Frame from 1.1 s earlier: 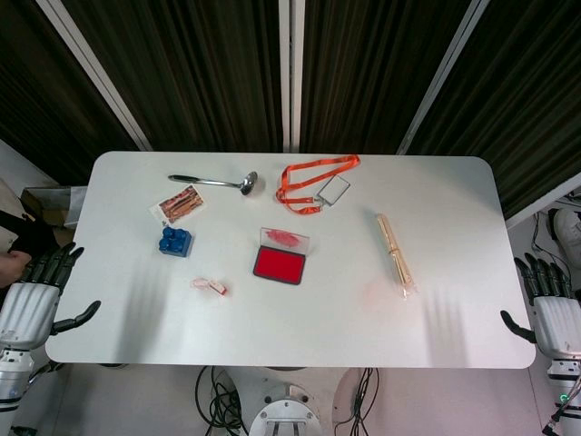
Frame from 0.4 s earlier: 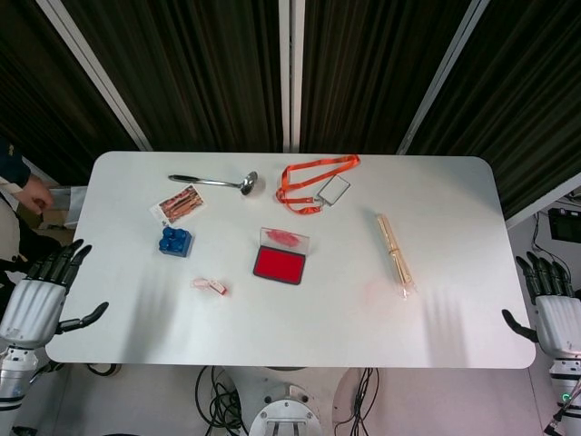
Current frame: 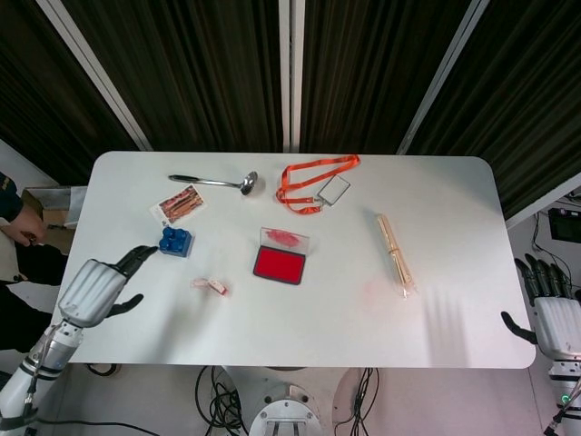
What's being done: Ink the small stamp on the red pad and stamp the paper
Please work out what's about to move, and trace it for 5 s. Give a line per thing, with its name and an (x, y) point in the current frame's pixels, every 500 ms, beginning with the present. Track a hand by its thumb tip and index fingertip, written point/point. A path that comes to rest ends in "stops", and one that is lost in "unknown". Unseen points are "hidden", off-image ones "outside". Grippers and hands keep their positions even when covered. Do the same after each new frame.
small white stamp with red tip: (217, 287) (217, 287) (217, 287) (217, 287) (217, 287) (217, 286) (218, 283) (232, 275) (271, 264) (284, 263) (284, 261)
left robot hand: (142, 296)/(157, 247) (205, 300)/(229, 268) (213, 297)/(229, 275) (216, 293)/(227, 278) (219, 292)/(226, 280) (219, 291)/(226, 280) (220, 289)/(226, 278) (235, 281)/(238, 270) (275, 270)/(279, 259) (288, 268)/(293, 257) (288, 267)/(292, 255)
right robot hand: (503, 312)/(516, 259) (506, 314)/(519, 261) (508, 312)/(522, 260) (508, 314)/(523, 261) (508, 314)/(523, 261) (508, 314)/(523, 261) (509, 314)/(523, 262) stops

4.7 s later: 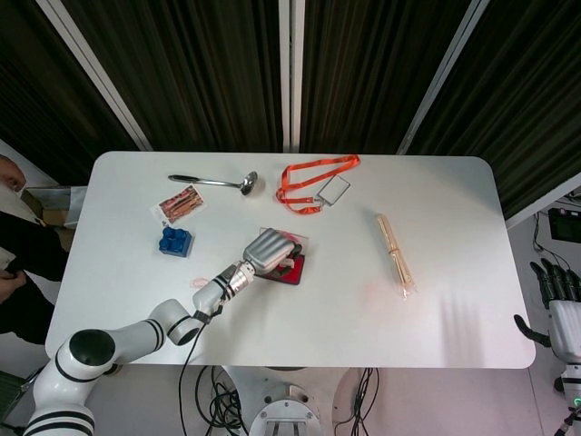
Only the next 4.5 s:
small white stamp with red tip: (285, 263) (283, 260) (280, 251) (235, 271) (209, 281) (203, 282) stops
left robot hand: (289, 268)/(293, 257) (288, 266)/(291, 254) (283, 257)/(287, 246) (239, 277)/(243, 266) (214, 286)/(217, 275) (207, 286)/(210, 276) (206, 287)/(207, 277) (205, 286)/(208, 276) (203, 286)/(212, 272) (189, 294)/(202, 259)
right robot hand: (516, 315)/(531, 263) (510, 317)/(524, 264) (511, 316)/(525, 264) (506, 316)/(518, 264) (503, 316)/(515, 263) (502, 316)/(514, 263) (502, 316)/(513, 263) (503, 315)/(513, 263) (504, 315)/(514, 263) (509, 315)/(521, 263)

